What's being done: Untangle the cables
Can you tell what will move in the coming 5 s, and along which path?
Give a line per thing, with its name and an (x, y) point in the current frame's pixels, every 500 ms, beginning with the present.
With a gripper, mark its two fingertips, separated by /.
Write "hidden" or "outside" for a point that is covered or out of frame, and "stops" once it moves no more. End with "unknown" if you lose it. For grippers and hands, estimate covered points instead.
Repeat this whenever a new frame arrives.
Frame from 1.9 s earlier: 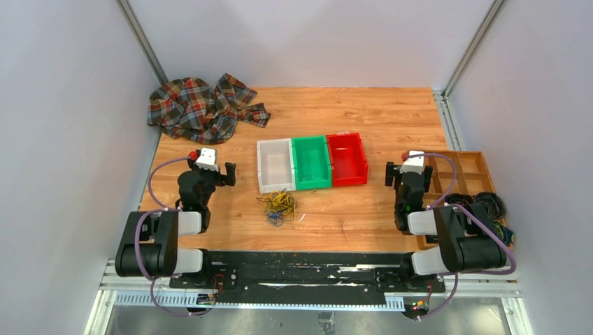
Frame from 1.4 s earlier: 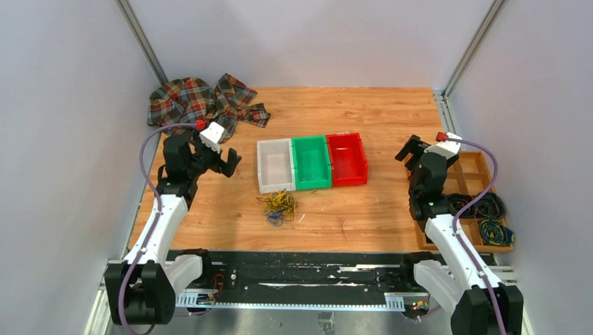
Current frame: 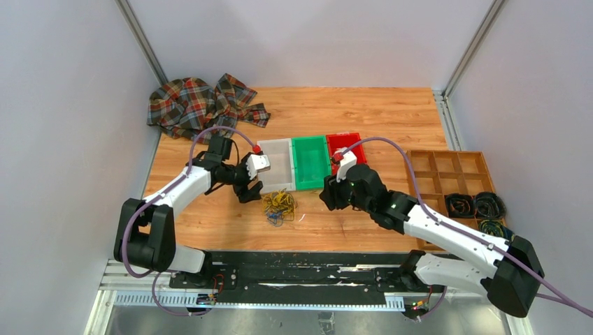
thin dark cable: (279, 204) (279, 204) (277, 200) (270, 202) (268, 207) (266, 204) (264, 205) (265, 205) (263, 205) (257, 201) (249, 201)
thin dark cable: (278, 207) (278, 207) (278, 206) (271, 209) (269, 213) (266, 210) (265, 210) (266, 210) (266, 210) (262, 210) (252, 208)
yellow cable: (279, 203) (279, 203) (280, 203) (270, 206) (267, 212) (263, 206) (262, 206) (263, 207) (264, 207) (259, 206) (248, 205)
blue cable: (275, 217) (275, 217) (275, 217) (272, 219) (269, 223) (268, 219) (269, 217) (271, 217) (271, 217) (267, 217) (257, 217)
robot's left gripper: (256, 179)/(262, 198) (262, 191)/(262, 192) (260, 188)/(260, 188) (257, 194)/(257, 194) (256, 197)/(256, 197) (253, 201)/(254, 202) (248, 187)/(256, 207) (240, 212)/(245, 233) (245, 207)/(246, 212) (244, 188)/(244, 188) (247, 191)/(247, 191)
robot's right gripper: (321, 195)/(331, 190) (317, 196)/(326, 191) (301, 191)/(311, 184) (275, 200)/(289, 186) (258, 196)/(269, 184) (258, 187)/(258, 187) (261, 191)/(261, 191) (275, 194)/(276, 193) (280, 195)/(282, 193) (271, 195)/(283, 185) (253, 189)/(265, 178)

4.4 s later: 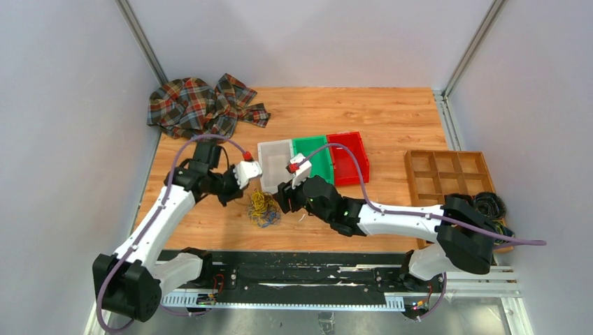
thin dark cable: (258, 201) (248, 201) (254, 200) (260, 196) (267, 183) (266, 155) (249, 114) (227, 77) (171, 43) (178, 38) (213, 83)
thin dark cable: (263, 210) (251, 208) (255, 208) (262, 205) (284, 206) (292, 204) (288, 199) (285, 196) (279, 202) (276, 206) (277, 206)
yellow cable: (260, 206) (248, 205) (249, 205) (255, 201) (282, 203) (291, 201) (288, 197) (286, 197) (286, 206) stops
blue cable: (268, 217) (257, 217) (260, 218) (266, 215) (290, 216) (302, 224) (303, 225) stops
robot's left gripper: (243, 196)/(243, 196) (246, 190)/(246, 190) (252, 189)/(252, 189) (255, 182)/(255, 182) (257, 157)/(257, 157) (246, 108)/(246, 108) (226, 65)/(226, 65) outside outside outside (217, 62)/(217, 62)
robot's right gripper: (273, 195)/(285, 186) (254, 190)/(266, 178) (246, 191)/(258, 179) (244, 179)/(256, 169) (266, 193)/(278, 184) (273, 197)/(286, 190) (282, 209)/(295, 202) (285, 211)/(296, 206) (288, 219)/(298, 214) (284, 214)/(300, 206) (296, 172)/(314, 167)

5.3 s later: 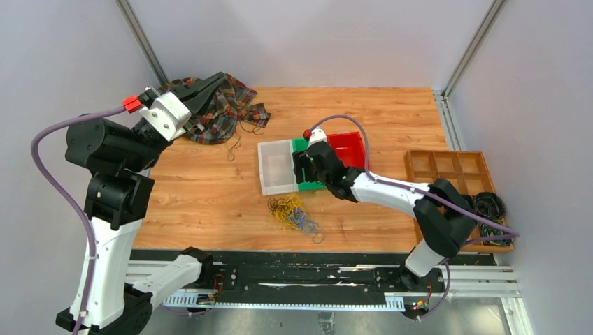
thin dark cable: (237, 125) (261, 146) (261, 150) (260, 151) (266, 137) (271, 123) (272, 136) (272, 149) stops
white bin: (277, 167) (280, 165) (278, 157) (275, 152) stops
green bin: (313, 163) (315, 161) (312, 154) (309, 151) stops
robot's left gripper: (225, 74)/(225, 74) (224, 84)/(224, 84) (231, 92)/(231, 92) (235, 93)/(235, 93) (243, 79)/(243, 79) (255, 68)/(255, 68) (258, 87)/(258, 87) (265, 103)/(265, 103) (268, 132)/(268, 132) (272, 150)/(272, 150) (272, 129)/(280, 148)
robot's right gripper: (295, 170)/(312, 164) (294, 171)/(302, 170) (292, 163)/(298, 163) (287, 158)/(294, 158) (288, 148)/(305, 150) (305, 159)/(322, 160) (325, 167)/(341, 169) (329, 165)/(345, 168) (335, 167)/(351, 170) stops

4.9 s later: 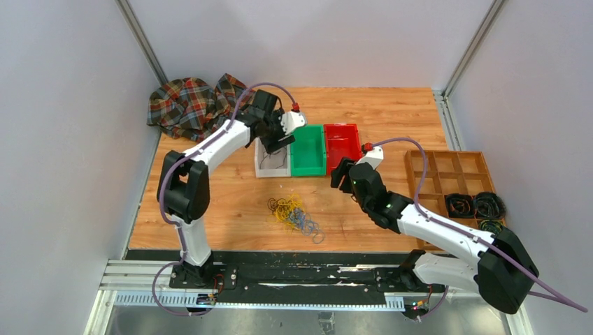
thin dark cable: (277, 205) (277, 205) (277, 205) (278, 203) (278, 202) (278, 203) (279, 202) (279, 199) (277, 193) (281, 181) (279, 157)
robot's left gripper: (273, 131)/(279, 148) (268, 153)/(273, 175) (275, 194)/(278, 209) (273, 197)/(276, 208) (272, 194)/(272, 194) (268, 193)/(272, 203) (273, 195)/(278, 202) (275, 198)/(275, 198) (275, 185)/(275, 185) (277, 164)/(277, 164) (276, 146)/(276, 146)
robot's right gripper: (333, 171)/(350, 173) (330, 175)/(347, 177) (329, 179)/(344, 180) (329, 180)/(344, 181) (327, 178)/(342, 179) (309, 184)/(326, 181) (314, 180)/(331, 177) (315, 181)/(332, 179) (299, 188)/(317, 181) (281, 189)/(298, 178) (265, 182)/(282, 172)

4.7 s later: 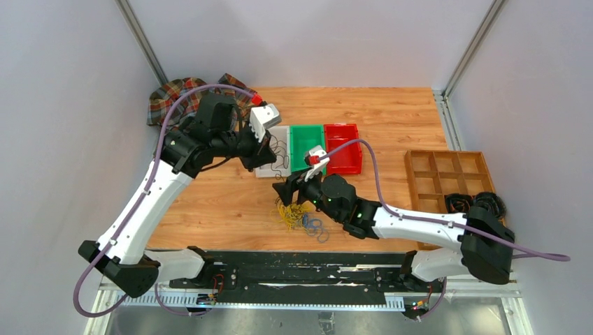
thin dark cable: (280, 169) (278, 146) (263, 107) (232, 90) (225, 84) (219, 78) (205, 50) (204, 45) (237, 52) (264, 63) (276, 95)
yellow cable: (292, 214) (289, 212) (266, 208) (263, 215) stops
blue cable: (314, 227) (311, 224) (290, 212) (277, 200) (279, 202) (280, 204) (282, 210) (285, 217) (289, 221) stops
robot's left gripper: (277, 159)/(277, 159) (269, 119)/(269, 119) (242, 58)/(242, 58) (194, 5)/(194, 5) outside outside outside outside outside (249, 33)/(249, 33) (268, 64)/(268, 64)
robot's right gripper: (273, 184)/(291, 173) (263, 185)/(279, 177) (269, 195)/(281, 189) (273, 204)/(285, 198) (272, 199)/(288, 191) (255, 188)/(265, 181) (276, 202)/(277, 201) (294, 211)/(294, 211) (290, 202)/(308, 196) (309, 191)/(328, 188) (315, 191)/(334, 188)

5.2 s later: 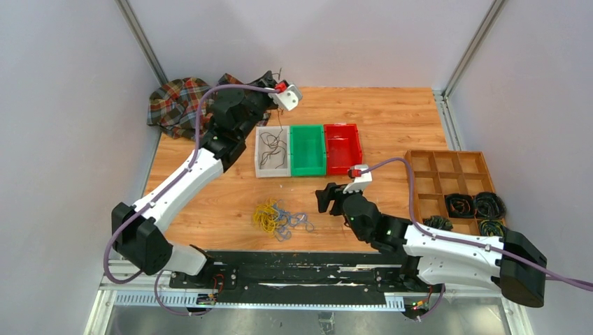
thin dark cable: (280, 107) (276, 135) (275, 147) stops
robot's left gripper: (271, 73)/(271, 73) (274, 99)/(274, 99) (272, 128)/(272, 128) (272, 140)/(272, 140) (261, 115)/(272, 137) (263, 171)/(266, 196) (259, 208)/(259, 228) (263, 210)/(264, 220) (261, 204)/(261, 204) (259, 198)/(261, 214) (254, 202)/(257, 223)
robot's right gripper: (317, 190)/(336, 188) (322, 191)/(341, 189) (324, 191)/(343, 190) (326, 192)/(345, 191) (328, 192)/(347, 191) (326, 193)/(346, 191) (321, 196)/(340, 194) (314, 201)/(333, 197) (301, 211)/(319, 204) (282, 220)/(290, 214) (294, 219)/(294, 219)

